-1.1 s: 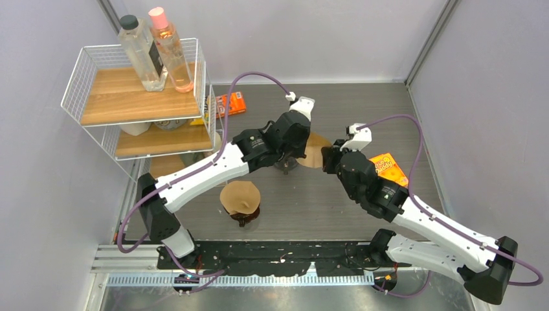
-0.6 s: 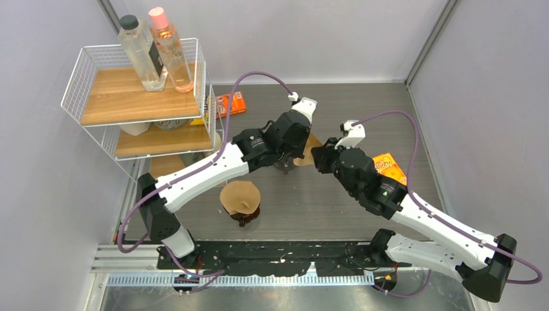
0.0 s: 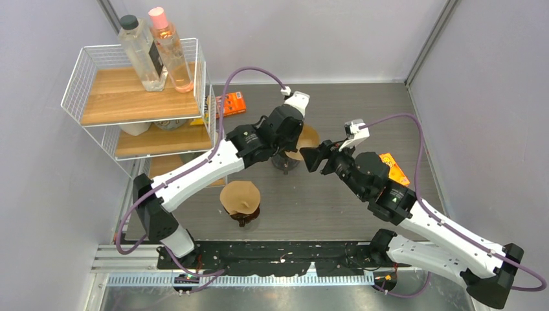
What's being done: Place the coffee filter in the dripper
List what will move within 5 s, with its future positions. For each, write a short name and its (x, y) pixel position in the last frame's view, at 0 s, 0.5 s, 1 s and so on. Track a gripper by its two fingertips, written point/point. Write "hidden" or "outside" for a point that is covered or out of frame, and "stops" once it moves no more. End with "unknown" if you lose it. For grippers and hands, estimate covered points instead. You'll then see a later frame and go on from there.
brown paper coffee filter: (303, 143) (298, 138) (293, 137) (290, 133) stops
robot's left gripper: (293, 136)/(294, 136) (279, 130)/(279, 130) (282, 139)/(283, 140) (277, 134)/(286, 136) (265, 126)/(290, 132) (280, 116)/(302, 126) (285, 128)/(294, 129) (290, 132)/(293, 133) stops
robot's right gripper: (301, 149)/(319, 145) (320, 149)/(345, 147) (329, 148)/(355, 149) (328, 148)/(354, 149) (330, 148)/(357, 149) (335, 151)/(362, 153) (342, 153)/(370, 157) (345, 155)/(372, 159) stops

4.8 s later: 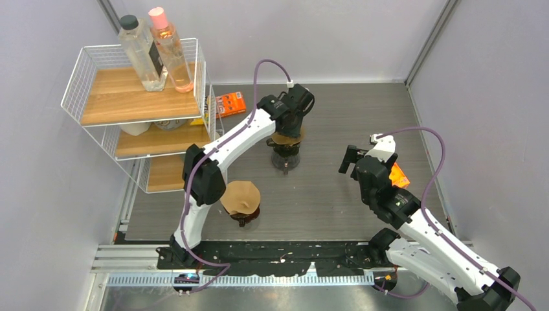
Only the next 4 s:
robot's left gripper: (289, 135)/(293, 136) (290, 137)/(293, 138) (289, 138)/(295, 140) (287, 139)/(298, 142) (284, 135)/(302, 140) (287, 138)/(298, 141) (286, 137)/(299, 140) (280, 123)/(301, 130) (228, 132)/(257, 137)

